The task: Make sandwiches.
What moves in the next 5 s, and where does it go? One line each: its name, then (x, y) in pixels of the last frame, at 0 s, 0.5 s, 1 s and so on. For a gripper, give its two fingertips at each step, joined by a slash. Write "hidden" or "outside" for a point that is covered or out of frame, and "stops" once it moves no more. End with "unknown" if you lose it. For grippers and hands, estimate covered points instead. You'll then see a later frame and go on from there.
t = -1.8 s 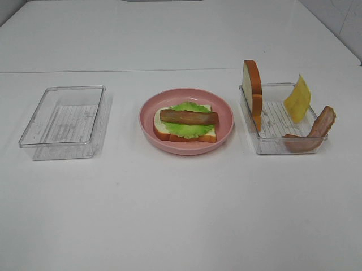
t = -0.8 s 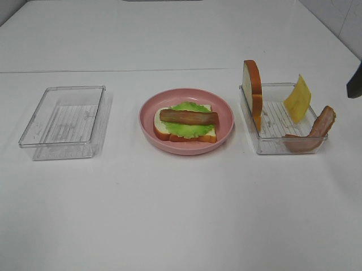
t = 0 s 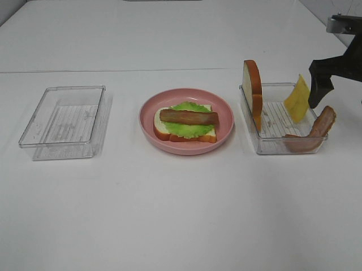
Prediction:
bacon strip: (314, 134) (314, 134) (314, 134) (314, 134) (313, 121) (311, 87) (291, 58) (204, 54) (152, 67) (163, 92) (179, 108)
black robot gripper: (312, 108)/(361, 106) (311, 120)/(350, 121) (311, 127)/(342, 130) (317, 127)/(335, 129) (322, 111)/(325, 112) (318, 70)/(321, 72) (297, 36)/(299, 39) (207, 31)/(210, 34) (153, 46)/(156, 49) (168, 77)/(171, 80) (192, 99)/(196, 100)

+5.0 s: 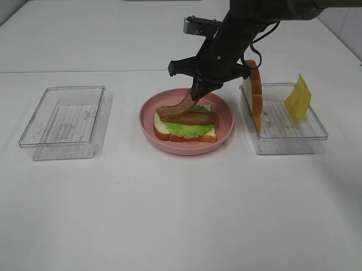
bacon strip: (179, 108) (186, 111) (191, 112) stops
yellow cheese slice: (298, 100) (298, 100) (298, 100) (298, 100) (298, 100) (298, 100) (298, 100) (298, 100) (298, 101) (301, 98) (301, 68)
black robot gripper: (192, 99)/(196, 100) (196, 103)/(204, 102) (181, 105)/(221, 102) (184, 77)/(227, 75) (236, 72)/(280, 70) (288, 68)/(332, 64) (287, 83)/(326, 80) (285, 94)/(315, 92) (293, 93)/(311, 91) (303, 91)/(311, 89) (305, 62)/(307, 61)

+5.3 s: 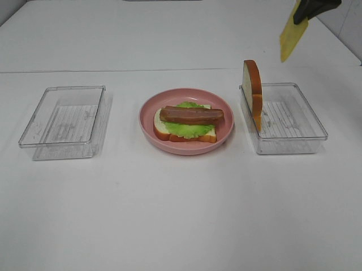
yellow cheese slice: (294, 31) (216, 41) (174, 80) (173, 103) (182, 110) (187, 115) stops
black robot gripper: (295, 23)/(298, 24) (217, 31)/(220, 32) (174, 72)/(177, 72) (175, 96)/(180, 95) (178, 101)/(195, 99) (168, 105)/(208, 102) (174, 99)/(220, 96) (194, 82)/(241, 80) (213, 66)/(261, 65) (225, 69)/(272, 67) (234, 87)/(266, 84)

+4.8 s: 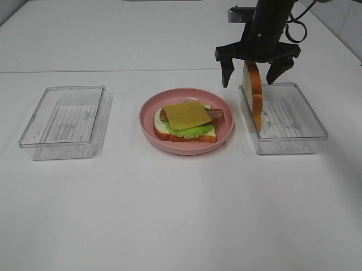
white bread slice: (252, 95) (256, 98) (261, 58) (232, 66) (203, 74) (183, 92) (179, 104) (182, 109) (185, 112) stops
black robot gripper: (225, 88)/(269, 84) (248, 86)/(262, 83) (255, 45)/(270, 41) (228, 51)/(245, 52) (201, 57)/(219, 62) (183, 75)/(202, 82) (180, 89)/(199, 96) (174, 90)/(209, 104) (203, 80)/(243, 88) (256, 75)/(300, 75) (314, 90)/(355, 90)

